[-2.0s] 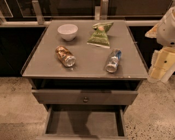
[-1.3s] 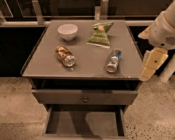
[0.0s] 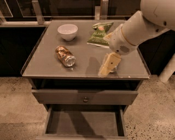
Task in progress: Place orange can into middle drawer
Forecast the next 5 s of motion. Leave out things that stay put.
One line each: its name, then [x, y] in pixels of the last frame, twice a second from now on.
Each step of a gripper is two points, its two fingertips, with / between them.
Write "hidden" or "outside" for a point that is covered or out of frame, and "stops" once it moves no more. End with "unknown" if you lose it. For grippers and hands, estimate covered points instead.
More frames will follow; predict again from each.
robot gripper: [101, 76]/[104, 38] [84, 68]/[90, 30] [79, 66]/[87, 28] [78, 66]/[88, 30] [72, 65]/[86, 34] [66, 64]/[84, 37] [64, 63]/[84, 39] [58, 65]/[79, 44] [55, 68]/[75, 48] [56, 66]/[74, 49] [59, 61]/[71, 52]

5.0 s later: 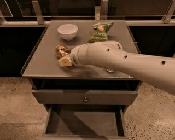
orange can: [66, 55] [65, 55] [65, 55] [65, 54] [68, 63] [67, 65] [62, 70] [65, 83] [67, 97] [70, 99] [78, 108]
robot gripper: [59, 61]/[71, 52] [60, 61]/[70, 52] [60, 60]/[70, 52] [63, 60]/[72, 49] [68, 70]/[76, 57] [67, 72]/[75, 59] [61, 78]/[71, 63] [61, 92]/[73, 77] [62, 106]/[75, 91] [66, 108]/[78, 94] [76, 117]/[85, 103]

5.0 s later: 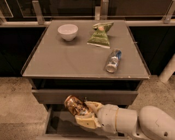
orange can: [78, 108] [81, 116] [83, 122] [85, 123] [87, 123] [91, 122] [95, 121] stops
robot gripper: [76, 117]/[85, 103] [79, 125]/[88, 111] [81, 130]/[89, 119] [83, 130]/[92, 121] [85, 131]/[94, 122] [89, 129]/[97, 122] [92, 127]/[100, 122] [93, 126]/[101, 121] stops

